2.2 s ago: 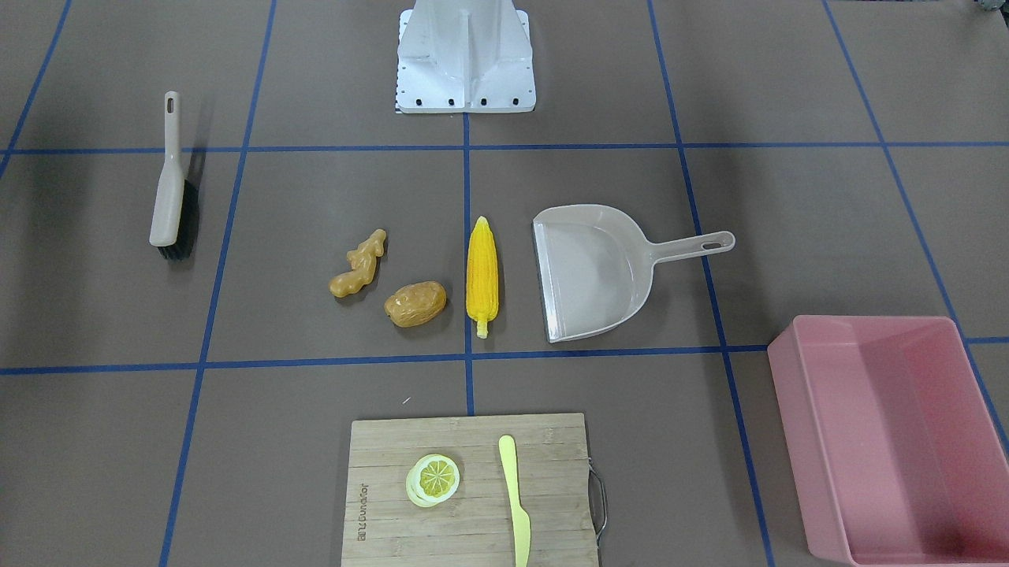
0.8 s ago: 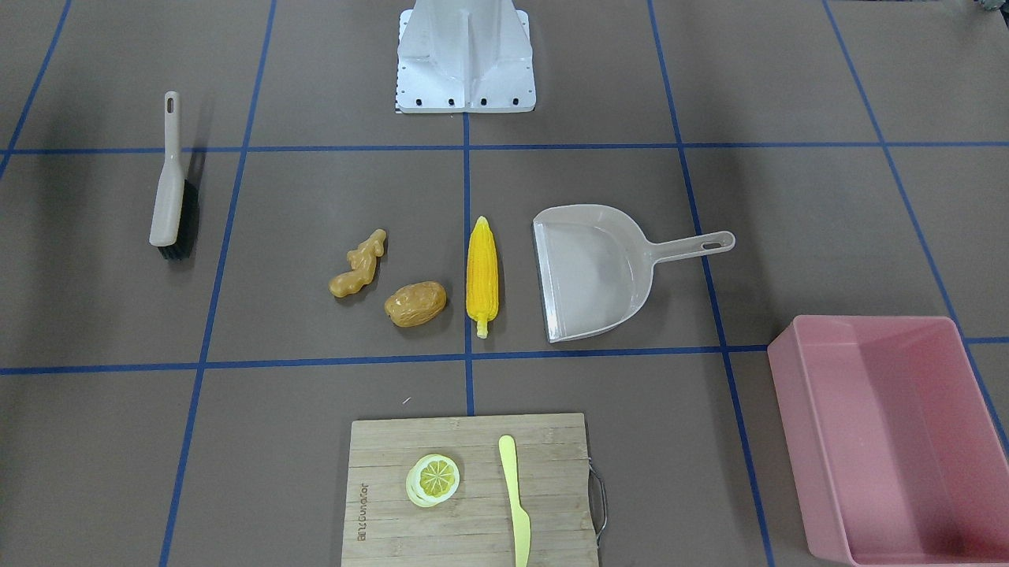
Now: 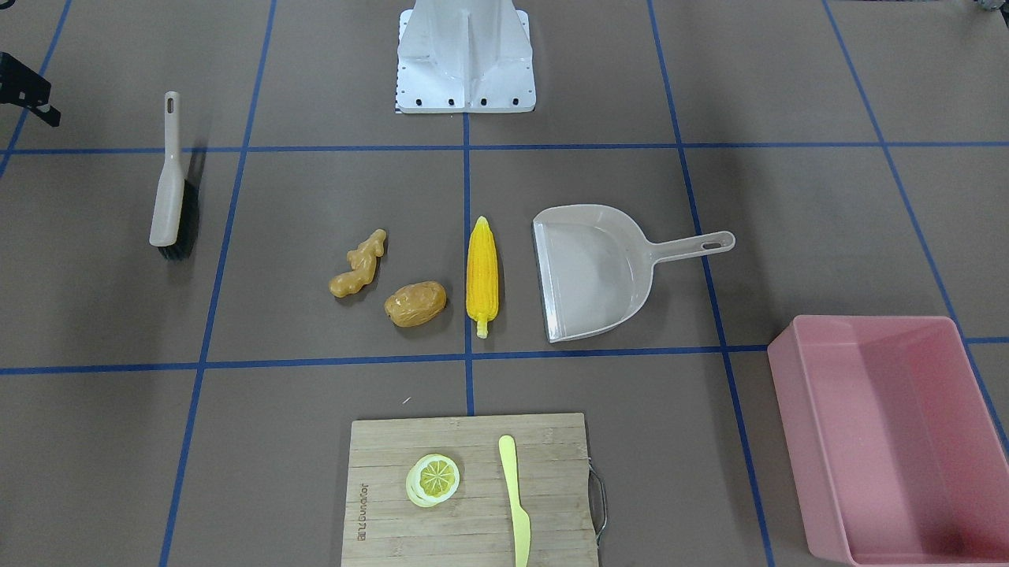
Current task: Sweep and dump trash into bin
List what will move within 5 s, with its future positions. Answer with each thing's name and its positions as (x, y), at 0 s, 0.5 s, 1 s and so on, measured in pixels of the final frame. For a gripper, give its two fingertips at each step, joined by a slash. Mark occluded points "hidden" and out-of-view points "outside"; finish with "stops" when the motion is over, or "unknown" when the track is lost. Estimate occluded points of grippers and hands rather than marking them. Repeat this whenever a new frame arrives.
white hand brush: (172, 192) (172, 192) (172, 192) (172, 192) (172, 192) (172, 192) (172, 192) (173, 191) (176, 188) (202, 186) (264, 192)
robot's left gripper: outside outside (994, 279)/(934, 253) (872, 292)/(817, 252) (780, 275)/(737, 229) (754, 267)/(720, 219) (719, 260)/(694, 213) (698, 272)/(675, 226) (683, 277)/(663, 238) (672, 271)/(656, 237) (663, 262)/(655, 245)
robot's right gripper: (55, 122)/outside (124, 115)/(60, 116) (161, 125)/(100, 126) (188, 124)/(130, 128) (206, 118)/(150, 123) (196, 113)/(140, 117) (199, 114)/(150, 119) (194, 112)/(160, 116) (180, 107)/(164, 108) (203, 99)/(187, 102) (262, 107)/(246, 110)

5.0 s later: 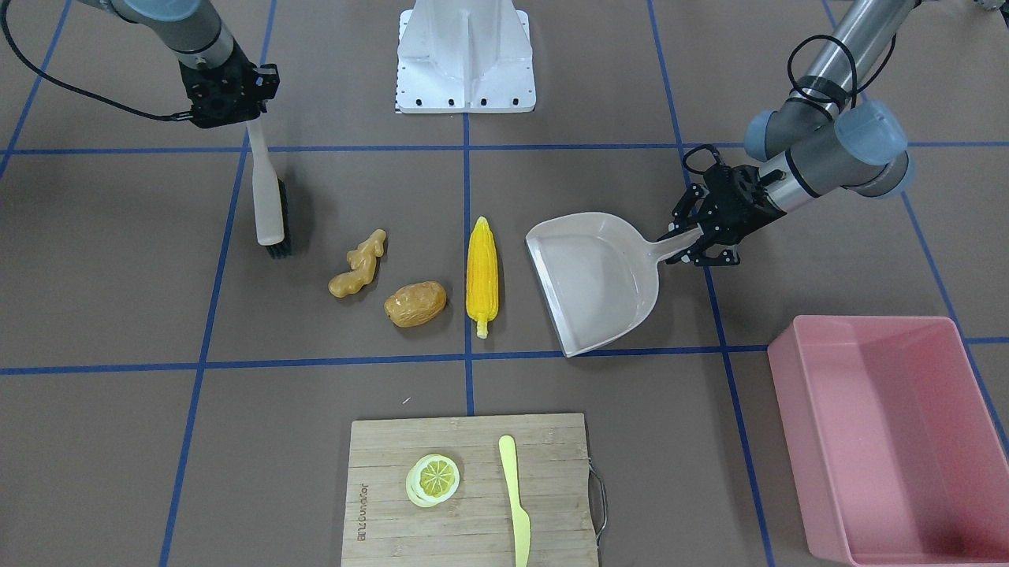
white hand brush: (266, 192) (313, 205) (310, 228) (301, 252) (325, 254) (367, 246) (398, 239) (414, 234) (429, 229) (440, 227) (443, 225)
white dustpan: (609, 276) (607, 273) (606, 273) (606, 273) (605, 273) (605, 274) (605, 270) (603, 260) (603, 253) (608, 259) (616, 258)
yellow corn cob: (482, 276) (482, 276) (482, 276) (482, 276) (482, 276) (482, 276) (484, 276) (486, 276) (491, 276) (500, 277) (508, 278)
ginger root: (360, 265) (360, 265) (357, 271) (354, 278) (373, 276) (405, 269) (429, 263) (446, 258) (461, 253) (471, 251) (476, 250)
brown potato: (416, 304) (416, 304) (416, 304) (416, 304) (422, 306) (430, 310) (436, 312) stops
robot's left gripper: (663, 262)/(655, 245) (663, 261)/(656, 244) (661, 262)/(654, 245) (661, 262)/(655, 245) (663, 263)/(656, 246) (663, 264)/(657, 247) (664, 261)/(657, 244) (662, 244)/(655, 226) (664, 245)/(658, 227) (677, 252)/(669, 234) (681, 248)/(673, 230)
robot's right gripper: (265, 108)/(249, 111) (306, 119)/(290, 123) (303, 159)/(287, 161) (298, 174)/(281, 175) (330, 166)/(314, 167) (366, 159)/(350, 161) (397, 151)/(381, 153) (410, 150)/(395, 153) (419, 150)/(404, 153) (429, 150)/(414, 154) (435, 149)/(420, 152)

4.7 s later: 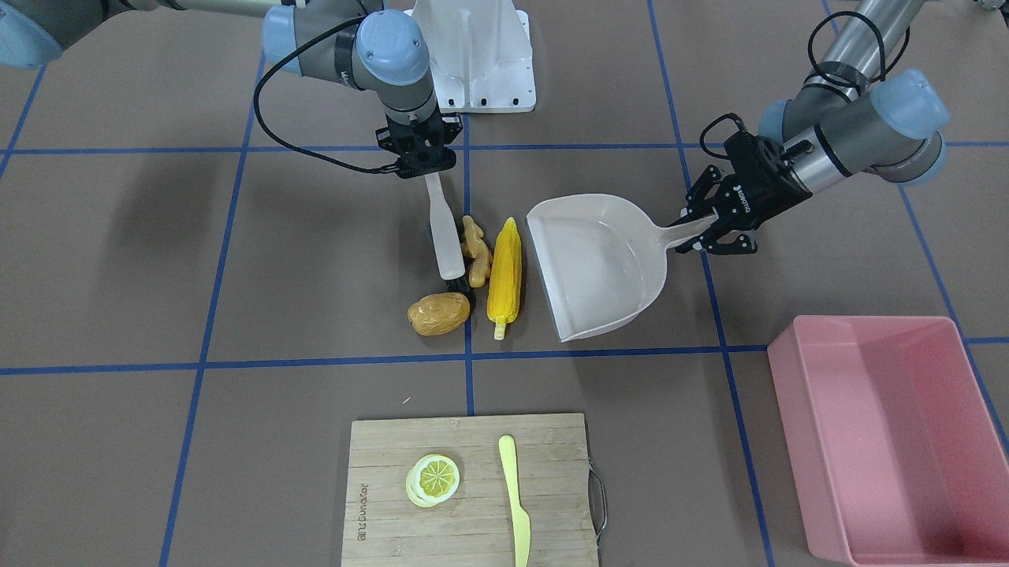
white hand brush: (445, 225) (441, 225) (437, 225) (425, 228) (404, 235) (391, 241) (402, 248) (413, 255) (433, 254) (462, 244) (488, 231)
white dustpan: (610, 261) (621, 255) (633, 249) (637, 246) (633, 248) (630, 249) (628, 250) (627, 250) stops
yellow corn cob: (504, 277) (511, 278) (517, 278) (521, 279) (522, 279) (523, 279) (523, 279) (523, 279) (525, 279) (531, 278) (544, 274)
ginger root: (476, 250) (477, 250) (477, 250) (478, 250) (478, 250) (478, 250) (478, 250) (478, 250) (479, 250) (489, 248) (511, 241)
brown potato: (438, 313) (438, 313) (438, 313) (438, 313) (438, 313) (440, 313) (449, 313) (457, 312) (475, 312) (497, 312) (511, 312)
robot's left gripper: (675, 251)/(668, 233) (693, 243)/(685, 225) (703, 240)/(694, 222) (700, 240)/(693, 223) (688, 237)/(682, 220) (688, 238)/(682, 221) (685, 239)/(679, 221) stops
robot's right gripper: (434, 151)/(419, 154) (433, 146)/(419, 150) (427, 146)/(412, 149) (424, 147)/(409, 150) (408, 143)/(392, 145) (392, 154)/(376, 155) (392, 168)/(377, 168) (411, 174)/(395, 175) (444, 167)/(429, 167) (470, 160)/(455, 160) (495, 149)/(480, 148)

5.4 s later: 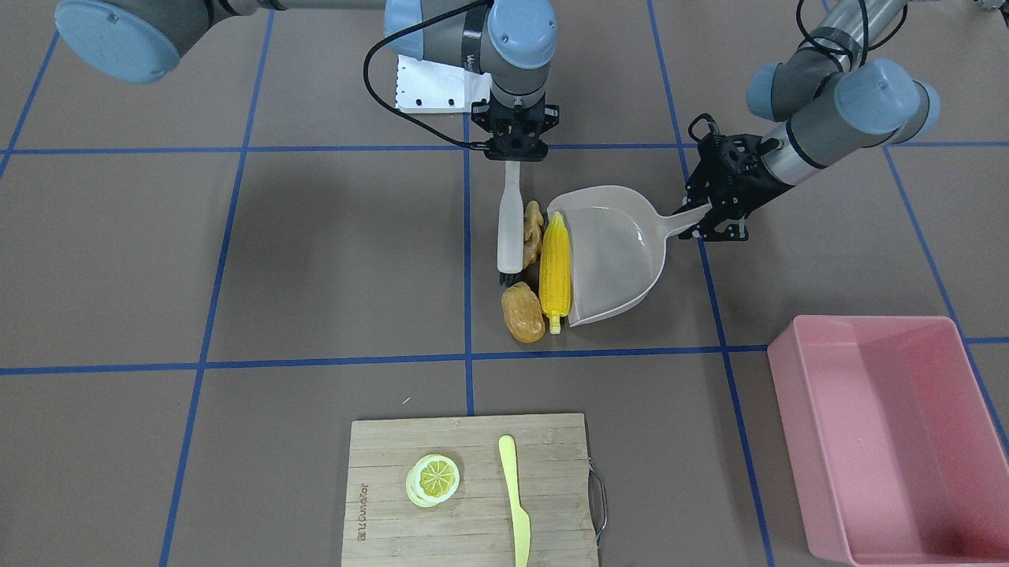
white hand brush: (511, 219) (531, 213) (551, 210) (563, 208) (540, 207) (501, 206) (486, 217) (472, 228) (466, 235) (494, 229) (522, 223)
robot's right gripper: (519, 137)/(504, 136) (539, 129)/(524, 128) (555, 126)/(539, 127) (569, 126)/(554, 126) (547, 125)/(532, 125) (497, 121)/(482, 121) (455, 150)/(440, 149) (449, 166)/(434, 165) (464, 166)/(450, 165) (500, 153)/(486, 154) (526, 146)/(511, 147)

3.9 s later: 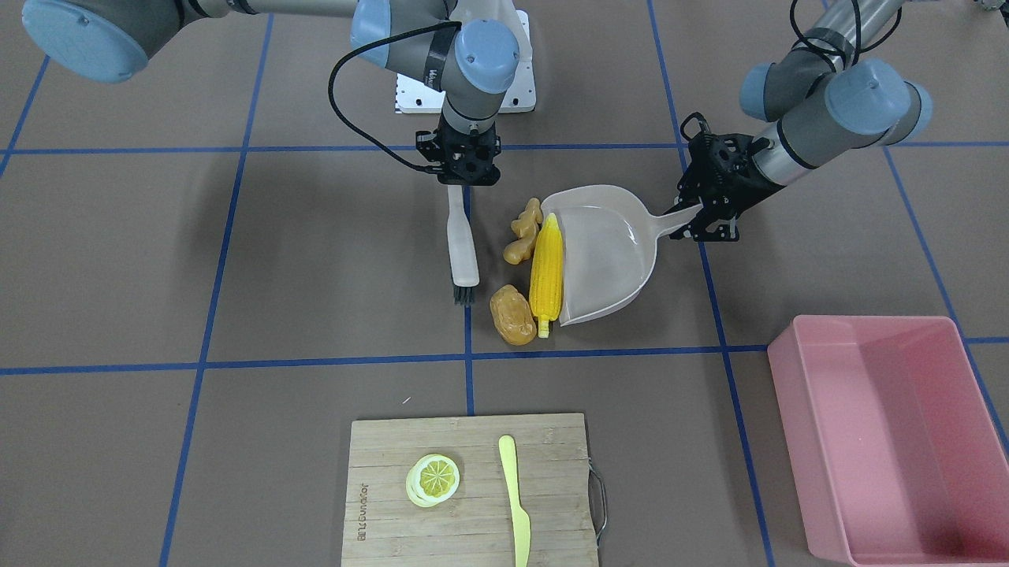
white hand brush: (460, 236) (489, 230) (517, 224) (530, 218) (486, 215) (442, 220) (435, 235) (434, 249) (448, 259) (461, 269) (468, 270)
robot's right gripper: (457, 167)/(443, 167) (495, 155)/(481, 156) (522, 147)/(508, 149) (522, 146)/(507, 147) (474, 131)/(459, 131) (443, 132)/(427, 132) (433, 142)/(417, 140) (436, 158)/(420, 157) (447, 171)/(432, 170) (462, 179)/(447, 179) (468, 178)/(453, 178)

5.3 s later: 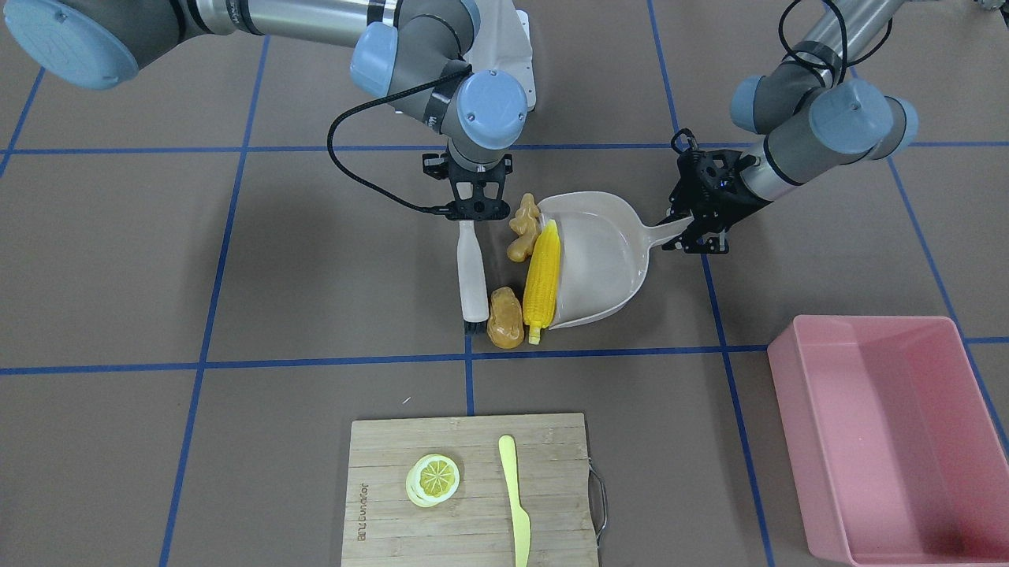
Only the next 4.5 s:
white hand brush: (471, 269) (493, 267) (514, 266) (533, 263) (549, 260) (565, 257) (568, 254) (555, 251) (542, 248) (517, 241)
yellow corn cob: (542, 280) (552, 280) (562, 280) (572, 277) (581, 271) (591, 265) (588, 262) (570, 263) (552, 264) (542, 264)
ginger root: (525, 228) (516, 229) (506, 230) (502, 229) stops
brown potato: (504, 318) (519, 319) (533, 321) (538, 320) (532, 318) (527, 316) (522, 315) stops
robot's right gripper: (469, 177)/(453, 177) (486, 179)/(471, 180) (504, 175)/(489, 177) (523, 168)/(508, 169) (537, 168)/(522, 169) (556, 163)/(540, 164) (567, 155)/(551, 156) (566, 147)/(550, 148) (543, 140)/(528, 140) (515, 143)/(499, 143)

